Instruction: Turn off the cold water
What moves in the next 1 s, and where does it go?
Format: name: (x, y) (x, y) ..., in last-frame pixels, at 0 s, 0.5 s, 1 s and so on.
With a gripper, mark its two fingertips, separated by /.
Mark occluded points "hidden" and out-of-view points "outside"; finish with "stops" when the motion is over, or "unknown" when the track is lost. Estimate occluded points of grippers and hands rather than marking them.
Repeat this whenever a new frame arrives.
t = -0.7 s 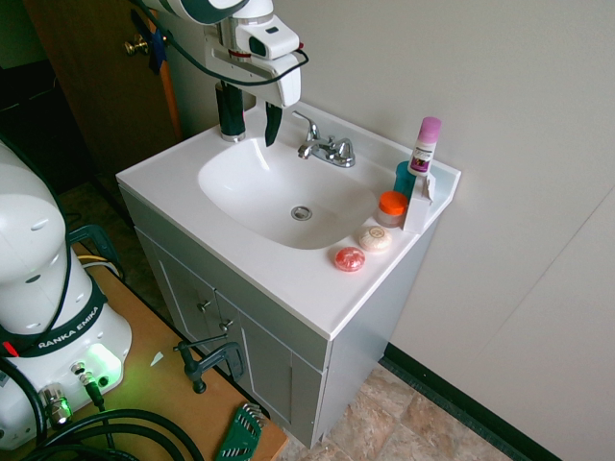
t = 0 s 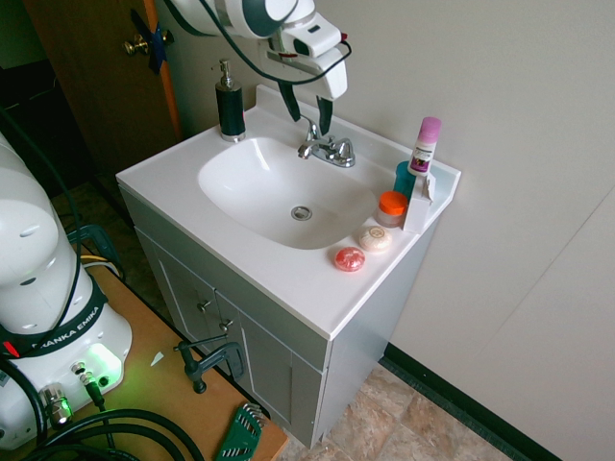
gripper: (327, 131)/(302, 118) (359, 161)/(334, 149) (382, 168)/(358, 157)

